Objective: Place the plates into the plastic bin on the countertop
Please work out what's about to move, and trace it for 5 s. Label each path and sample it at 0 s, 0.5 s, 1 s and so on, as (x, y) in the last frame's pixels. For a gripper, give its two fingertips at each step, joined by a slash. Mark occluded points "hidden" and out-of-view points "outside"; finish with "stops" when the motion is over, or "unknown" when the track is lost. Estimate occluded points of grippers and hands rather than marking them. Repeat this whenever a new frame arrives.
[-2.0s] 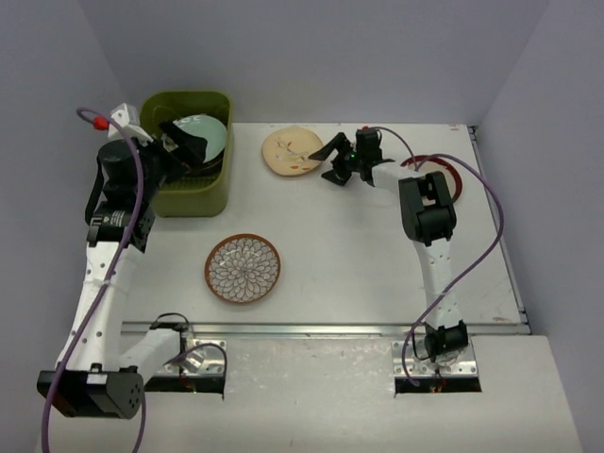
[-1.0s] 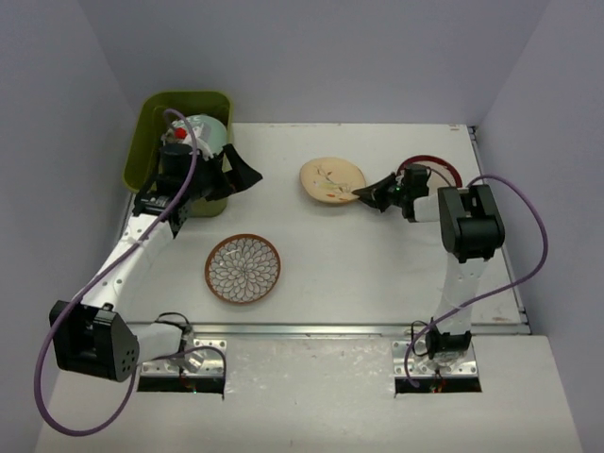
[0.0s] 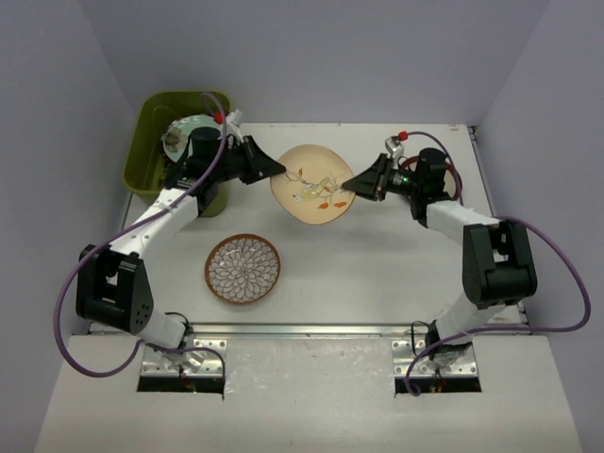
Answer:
cream plate with bird design: (312, 184) (237, 142) (178, 121) (189, 134) (192, 138) stops
red-rimmed plate: (428, 181) (428, 181) (428, 181) (428, 181) (428, 181) (428, 181) (429, 180) (423, 181) (379, 192) (329, 204) (311, 200)
robot's left gripper: (285, 168)/(285, 168) (182, 130)/(182, 130) (153, 131)/(153, 131) (154, 138)/(168, 113) (159, 151)/(180, 129) (133, 121)/(160, 100) (215, 194)/(243, 185) (212, 193)/(242, 186) (248, 206)/(271, 199) (274, 202)/(295, 197) (290, 195)/(292, 194)
robot's right gripper: (343, 185)/(344, 187) (371, 184)/(372, 200) (369, 196)/(371, 210) (367, 204)/(371, 219) (355, 212)/(366, 225) (404, 208)/(412, 233) (440, 194)/(438, 218) (441, 205)/(441, 205) (404, 220)/(404, 220) (359, 217)/(359, 217) (345, 215)/(345, 215)

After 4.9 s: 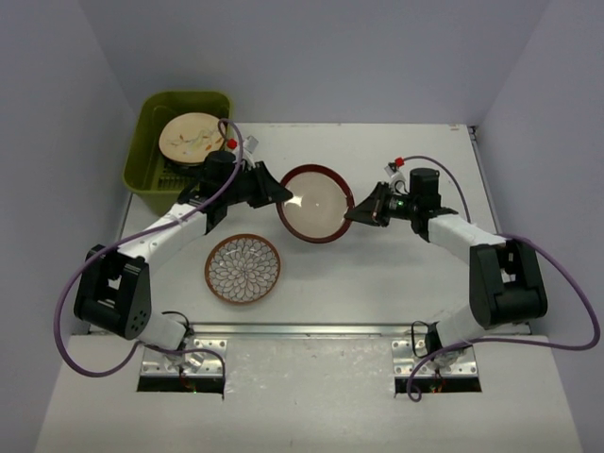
red-rimmed plate: (315, 204) (284, 175) (212, 143) (187, 130) (189, 135) stops
petal-patterned plate with brown rim: (243, 268) (243, 268) (243, 268) (243, 268) (243, 268) (243, 268) (243, 268) (271, 262) (302, 242) (310, 222) (273, 183)
robot's left gripper: (290, 195)/(292, 195) (280, 185)/(282, 184) (178, 153)/(179, 151) (168, 139)/(169, 137) (163, 143)/(169, 121) (157, 152)/(172, 126) (153, 173)/(174, 149) (182, 185)/(209, 171) (242, 207)/(266, 207) (274, 217)/(279, 217) (266, 203)/(266, 203)
robot's right gripper: (345, 215)/(345, 215) (343, 200)/(353, 210) (363, 204)/(373, 215) (363, 213)/(373, 224) (363, 216)/(374, 226) (335, 222)/(352, 230) (263, 245)/(280, 250) (271, 260)/(271, 260) (342, 223)/(342, 223) (335, 218)/(335, 218) (341, 202)/(355, 210)

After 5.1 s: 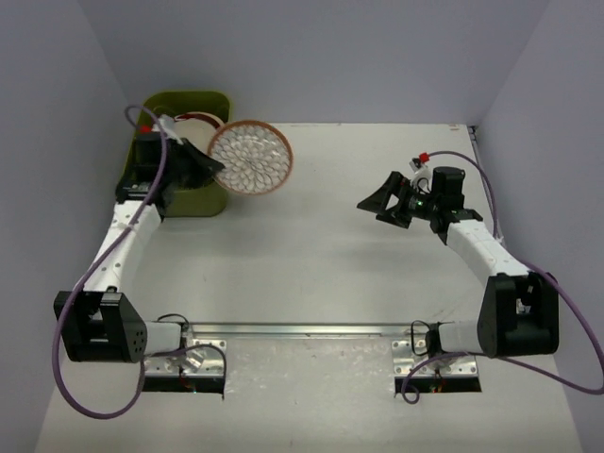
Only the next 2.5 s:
petal-patterned plate with brown rim: (250, 158) (168, 109) (180, 124) (192, 129) stops
robot's left gripper: (219, 165)/(220, 164) (152, 128)/(152, 128) (161, 137)/(161, 136) (157, 147)/(171, 120) (153, 143)/(180, 121) (172, 196)/(207, 188)
robot's right gripper: (359, 206)/(374, 216) (362, 221)/(379, 231) (361, 221)/(377, 231) (360, 222)/(377, 231) (384, 208)/(412, 214) (408, 212)/(443, 210)

